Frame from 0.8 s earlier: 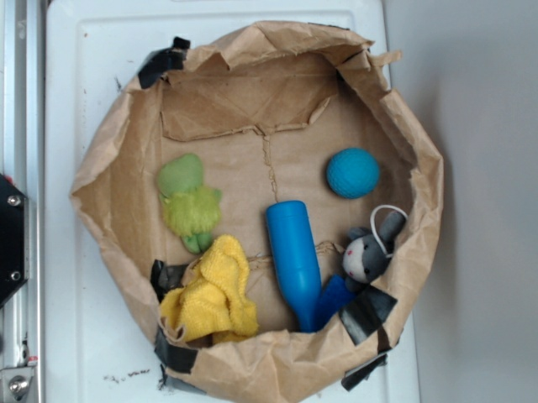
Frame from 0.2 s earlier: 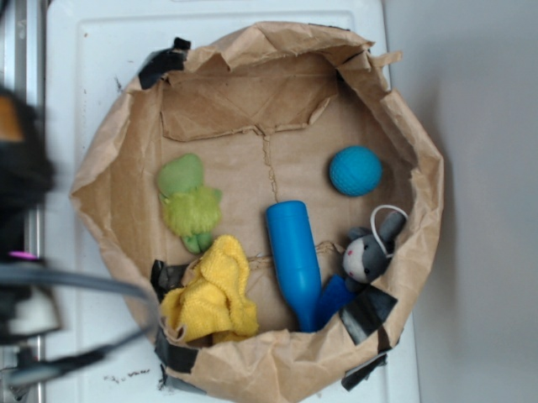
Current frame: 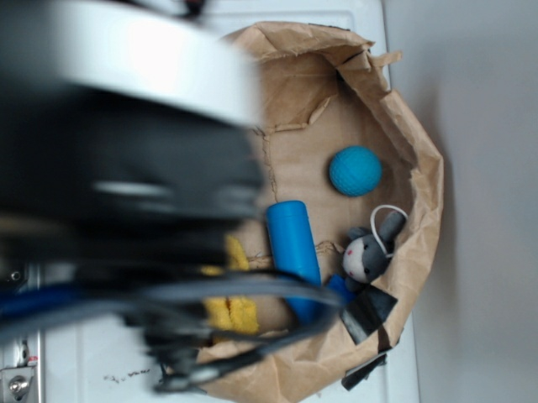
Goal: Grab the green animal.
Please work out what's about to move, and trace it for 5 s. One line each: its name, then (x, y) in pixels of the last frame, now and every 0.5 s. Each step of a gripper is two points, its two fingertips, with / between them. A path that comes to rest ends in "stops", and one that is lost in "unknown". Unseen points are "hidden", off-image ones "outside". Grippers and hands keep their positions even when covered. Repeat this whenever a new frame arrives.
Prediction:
robot's right gripper: (57, 192)/(71, 329) (181, 210)/(249, 316) (160, 219)/(240, 316) (164, 234)/(258, 298) (139, 209)/(231, 250) (139, 208)/(231, 248) (139, 220)/(231, 260) (185, 245)/(272, 277) (195, 238)/(273, 264) (161, 221)/(236, 251) (145, 202)/(217, 235)

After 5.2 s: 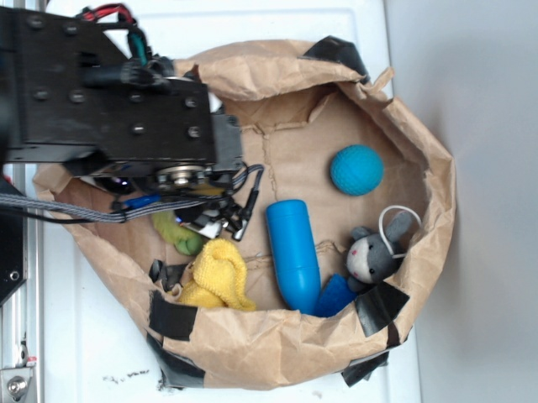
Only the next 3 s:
green plush animal: (178, 207) (176, 205) (182, 203) (185, 204) (186, 205) (183, 203) (186, 190)
blue dimpled ball: (355, 170) (355, 170) (355, 170) (355, 170) (325, 175) (301, 168) (362, 180)
blue plastic bottle: (295, 262) (295, 262) (295, 262) (295, 262) (287, 263) (294, 270) (299, 272)
robot's right gripper: (133, 202)/(204, 238) (111, 200)/(184, 237) (120, 216)/(196, 245) (143, 228)/(216, 252) (158, 234)/(223, 257) (162, 240)/(205, 254) (184, 227)/(229, 248)

